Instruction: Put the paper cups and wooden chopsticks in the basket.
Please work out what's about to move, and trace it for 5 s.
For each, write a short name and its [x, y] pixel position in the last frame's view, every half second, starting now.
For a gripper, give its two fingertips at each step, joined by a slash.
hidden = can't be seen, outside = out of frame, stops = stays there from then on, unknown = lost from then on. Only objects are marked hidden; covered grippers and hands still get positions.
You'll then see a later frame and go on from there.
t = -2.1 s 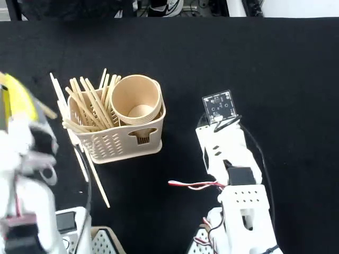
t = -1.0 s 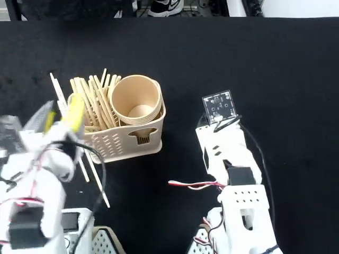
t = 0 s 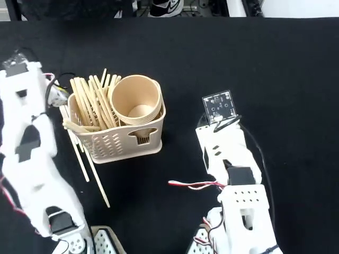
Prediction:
wooden chopstick: [73, 141] [66, 143] [61, 145] [56, 147] [51, 149] [51, 149] [51, 149] [51, 149] [51, 148] [49, 144] [40, 129]
wooden chopstick: [64, 110] [54, 114] [49, 116] [45, 117] stops
wooden chopstick: [69, 115] [58, 121] [54, 122] stops
left gripper: [49, 102]/[69, 95] [48, 110]/[55, 108] [34, 101]/[40, 99] [18, 90]/[23, 88] [12, 77]/[14, 76] [55, 85]/[61, 84] [30, 92]/[41, 88] [14, 105]/[29, 100] [30, 133]/[45, 130] [36, 131]/[41, 128] [23, 115]/[28, 112]

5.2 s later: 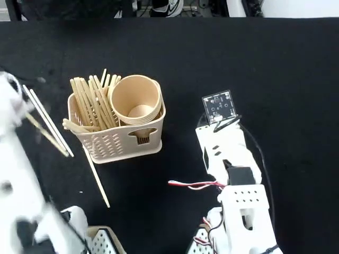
wooden chopstick: [36, 123] [17, 92] [48, 91] [56, 96] [77, 110] [81, 113] stops
left gripper: [18, 108]/[23, 105] [1, 92]/[5, 89] [33, 86]/[42, 84] [43, 88]/[51, 85] [61, 101]/[89, 93] [43, 101]/[66, 92] [31, 101]/[53, 94] [30, 106]/[47, 100] [30, 111]/[42, 107] [32, 114]/[40, 111] [33, 115]/[41, 113]

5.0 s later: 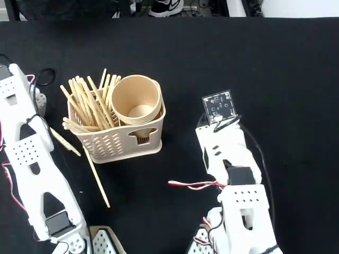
wooden chopstick: [43, 122] [34, 115] [26, 108] [34, 95] [61, 95] [77, 104] [82, 112] [86, 117] stops
wooden chopstick: [50, 129] [41, 121] [34, 113] [42, 95] [67, 93] [82, 103] [86, 111] [89, 115] stops
left gripper: [33, 115]/[41, 113] [23, 105]/[29, 103] [8, 94]/[14, 91] [19, 83]/[26, 80] [51, 85]/[60, 82] [56, 94]/[69, 92] [42, 104]/[60, 102] [44, 115]/[64, 112] [59, 121]/[73, 118] [58, 114]/[68, 110] [49, 99]/[59, 95]

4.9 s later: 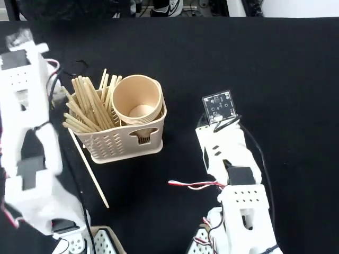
beige plastic basket: [118, 122] [118, 122] [118, 122] [118, 122] [119, 121] [131, 116] [156, 111] [167, 110] stops
stack of paper cups: [137, 101] [137, 101] [137, 101] [137, 101] [138, 100] [152, 97] [178, 95] [190, 94] stops
bundle of wooden chopsticks: [93, 108] [93, 108] [93, 108] [93, 108] [94, 107] [107, 101] [132, 94] [144, 91] stops
wooden chopstick: [92, 110] [92, 110] [92, 110] [92, 110] [93, 109] [105, 103] [129, 95] [140, 92] stops
wooden chopstick: [82, 113] [82, 113] [82, 113] [82, 113] [83, 112] [95, 106] [121, 98] [134, 94] stops
wooden chopstick: [86, 120] [86, 120] [86, 120] [86, 120] [87, 119] [100, 113] [124, 104] [135, 100] stops
wooden chopstick: [88, 117] [88, 117] [88, 117] [88, 117] [89, 116] [101, 111] [126, 103] [137, 99] stops
wooden chopstick: [95, 108] [95, 108] [95, 108] [95, 108] [95, 108] [95, 108] [95, 108] [95, 108] [95, 108] [83, 107] [67, 108]
left gripper: [51, 98]/[61, 94] [42, 102]/[51, 98] [33, 105]/[40, 102] [35, 118]/[42, 115] [36, 121]/[43, 119] [34, 121]/[41, 118] [39, 121]/[49, 118] [58, 134]/[75, 128] [69, 149]/[90, 141] [73, 148]/[88, 142] [79, 146]/[85, 144]
right gripper: [204, 113]/[211, 112] [209, 102]/[215, 101] [213, 91]/[220, 90] [167, 87]/[181, 85] [149, 89]/[168, 88] [167, 97]/[178, 95] [194, 95]/[205, 95] [207, 92]/[220, 92] [210, 83]/[229, 84] [214, 74]/[236, 75] [218, 71]/[240, 71]

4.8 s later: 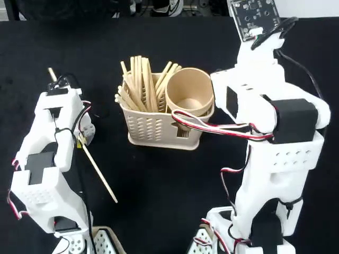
wooden chopstick: [94, 164] [88, 167] [76, 149] [56, 105] [55, 77] [113, 78] [133, 90] [138, 97] stops
wooden chopstick: [67, 106] [67, 112] [29, 119] [29, 119] [29, 119] [29, 119] [29, 119] [29, 119] [29, 119] [29, 119] [26, 115]
left gripper: [80, 146]/[86, 143] [77, 146]/[84, 144] [65, 129]/[71, 126] [43, 89]/[49, 88] [40, 76]/[50, 74] [99, 68]/[108, 69] [122, 77]/[131, 79] [115, 87]/[135, 90] [65, 96]/[84, 95] [15, 104]/[33, 101] [17, 100]/[31, 97]
right gripper: [218, 71]/[239, 71] [219, 71]/[240, 71] [219, 71]/[240, 71] [221, 73]/[245, 72] [276, 130]/[317, 137] [283, 137]/[290, 139] [270, 142]/[276, 142] [255, 142]/[261, 143] [252, 143]/[259, 143] [250, 143]/[256, 143] [246, 144]/[253, 144]

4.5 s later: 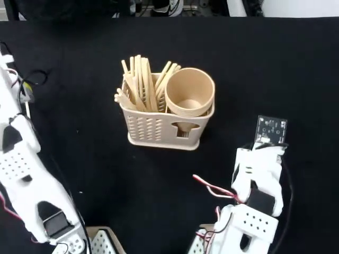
wooden chopstick: [29, 119] [26, 115] [22, 111] [27, 101] [45, 84] [63, 66] [123, 52] [131, 41] [129, 36] [122, 43] [159, 91]
left gripper: [15, 104]/[33, 101] [17, 100]/[31, 97] [19, 96]/[29, 94] [28, 89]/[36, 88] [49, 80]/[58, 79] [70, 71]/[80, 70] [121, 56]/[128, 57] [129, 40]/[135, 42] [127, 35]/[133, 35] [122, 52]/[129, 52] [123, 78]/[144, 80]
right gripper: [250, 143]/[256, 143] [246, 144]/[253, 144] [243, 145]/[249, 145] [237, 147]/[243, 146] [228, 150]/[234, 148] [218, 152]/[225, 151] stops

